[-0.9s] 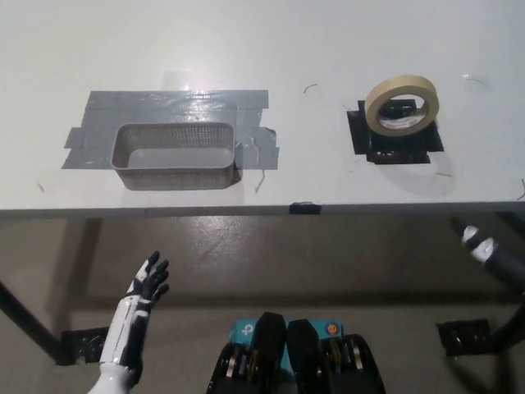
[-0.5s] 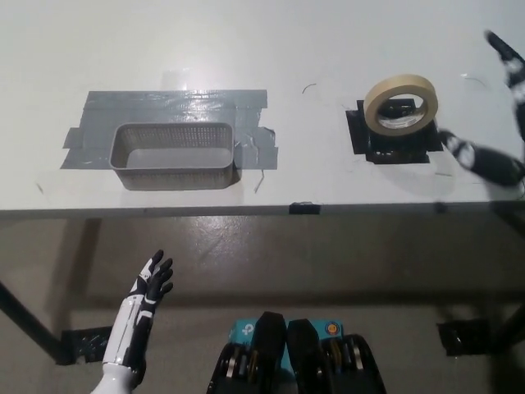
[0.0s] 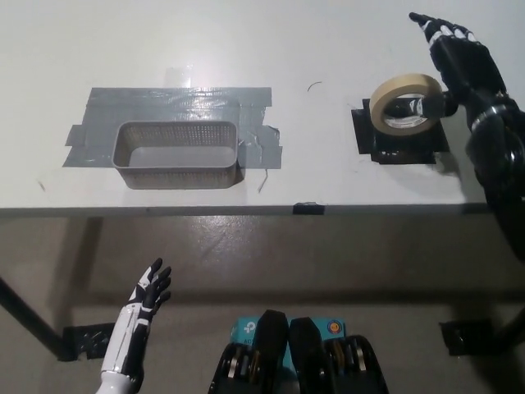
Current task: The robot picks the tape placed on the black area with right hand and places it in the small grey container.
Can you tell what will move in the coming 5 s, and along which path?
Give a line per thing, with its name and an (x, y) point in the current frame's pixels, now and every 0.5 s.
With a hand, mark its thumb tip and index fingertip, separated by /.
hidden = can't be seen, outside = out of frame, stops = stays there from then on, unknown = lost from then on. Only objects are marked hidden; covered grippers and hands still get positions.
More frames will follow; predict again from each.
beige masking tape roll: (403, 104) (403, 104) (403, 104) (403, 105) (400, 111) (342, 99) (239, 83) (198, 111) (191, 134) (190, 149) (190, 152)
left robot hand: (169, 280)/(160, 259) (165, 281)/(156, 260) (167, 281)/(158, 261) (166, 282)/(157, 261) (162, 285)/(154, 265) (163, 293)/(155, 273) (176, 299)/(168, 277) (186, 296)/(179, 274) (195, 296)/(189, 274) (199, 292)/(193, 270) (197, 290)/(192, 269)
right robot hand: (384, 108)/(411, 16) (385, 109)/(413, 33) (383, 120)/(391, 48) (384, 120)/(386, 71) (381, 113)/(386, 83) (333, 96)/(330, 62) (240, 76)/(223, 42) (196, 102)/(176, 67) (186, 127)/(162, 69) (181, 144)/(156, 78) (208, 155)/(188, 81)

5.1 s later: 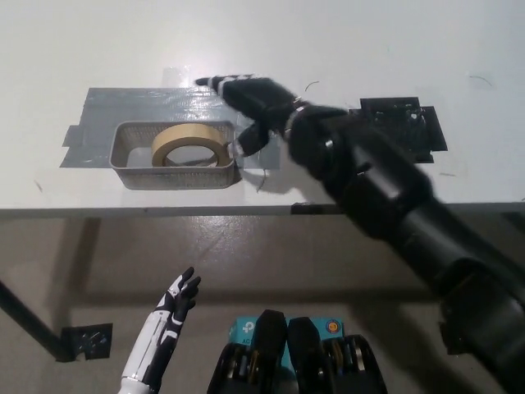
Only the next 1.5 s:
left robot hand: (197, 290)/(192, 268) (196, 286)/(191, 264) (190, 284)/(184, 263) (176, 282)/(169, 261)
right robot hand: (215, 157)/(196, 81) (271, 129)/(231, 44) (353, 255)/(326, 147) (372, 325)/(393, 227)

